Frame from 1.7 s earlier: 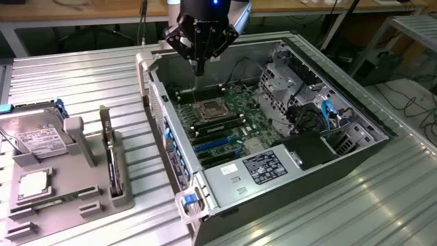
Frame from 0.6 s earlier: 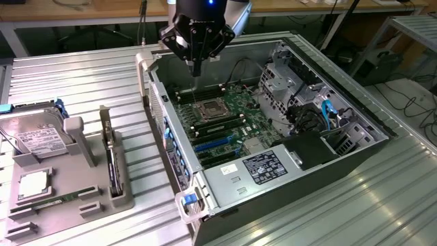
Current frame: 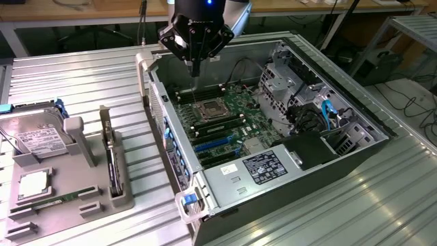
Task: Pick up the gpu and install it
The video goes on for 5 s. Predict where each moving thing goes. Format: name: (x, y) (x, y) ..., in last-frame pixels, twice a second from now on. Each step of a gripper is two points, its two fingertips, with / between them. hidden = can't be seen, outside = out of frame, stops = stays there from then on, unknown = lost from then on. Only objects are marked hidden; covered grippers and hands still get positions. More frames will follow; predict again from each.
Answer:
gripper: (195, 75)/(194, 75) (194, 75)/(193, 75) (192, 75)/(192, 75) (191, 75)/(191, 75) (190, 75)/(190, 75) (189, 76)/(189, 76) (188, 76)/(188, 76) stops

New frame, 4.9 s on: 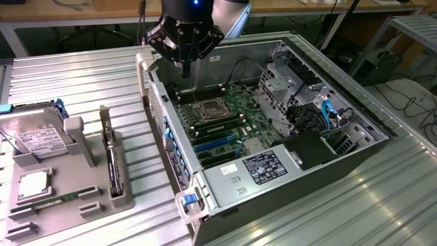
gripper: (185, 76)/(185, 76) (185, 76)/(184, 76) (184, 76)/(184, 76) (183, 77)/(183, 77) (183, 77)/(182, 77) (182, 77)/(182, 77) (181, 77)/(181, 77) (180, 77)/(180, 77) (178, 77)/(178, 78) (176, 78)/(176, 78) (174, 78)/(173, 78)

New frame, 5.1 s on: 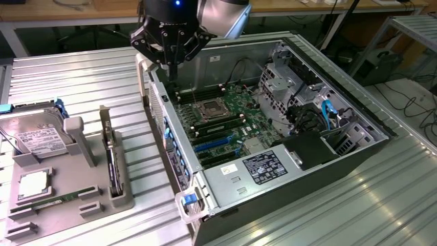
gripper: (173, 78)/(173, 78) (171, 79)/(171, 79) (170, 79)/(169, 79) (168, 80)/(168, 80) (167, 80)/(166, 80) (165, 80)/(165, 80) (164, 81)/(164, 81) (162, 81)/(162, 81) (161, 81)/(161, 81) stops

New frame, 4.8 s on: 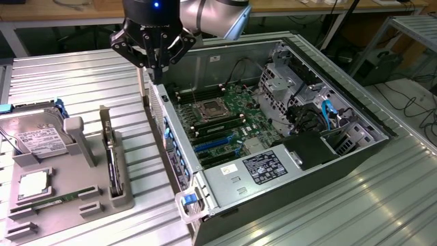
gripper: (159, 82)/(159, 82) (157, 83)/(157, 83) (156, 83)/(155, 83) (154, 84)/(153, 84) (152, 84)/(152, 84) (150, 84)/(150, 84) (149, 85)/(148, 85) (147, 86)/(146, 86) (145, 86)/(144, 86) (143, 87)/(143, 87) (141, 87)/(141, 87)

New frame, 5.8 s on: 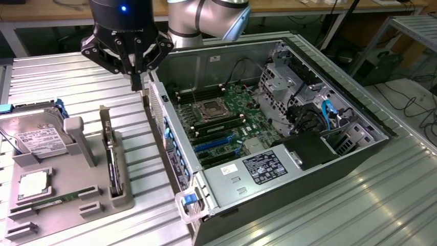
gripper: (138, 88)/(138, 88) (136, 89)/(136, 89) (134, 90)/(134, 90) (132, 90)/(132, 90) (130, 91)/(130, 91) (129, 91)/(128, 91) (127, 92)/(126, 92) (125, 93)/(125, 93) (123, 93)/(123, 93) (122, 94)/(121, 94) (120, 95)/(120, 95)

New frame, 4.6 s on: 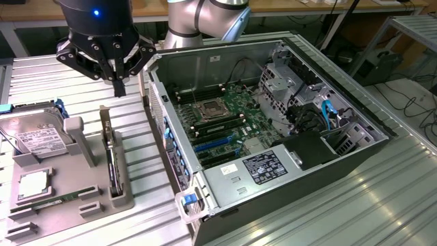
gripper: (121, 94)/(121, 94) (120, 95)/(119, 95) (118, 96)/(117, 96) (115, 98)/(115, 98) (113, 99)/(112, 99) (109, 101)/(108, 101) (105, 102)/(105, 102) (101, 104)/(101, 104) (98, 105)/(98, 105) (94, 107)/(94, 107) (90, 108)/(89, 108)

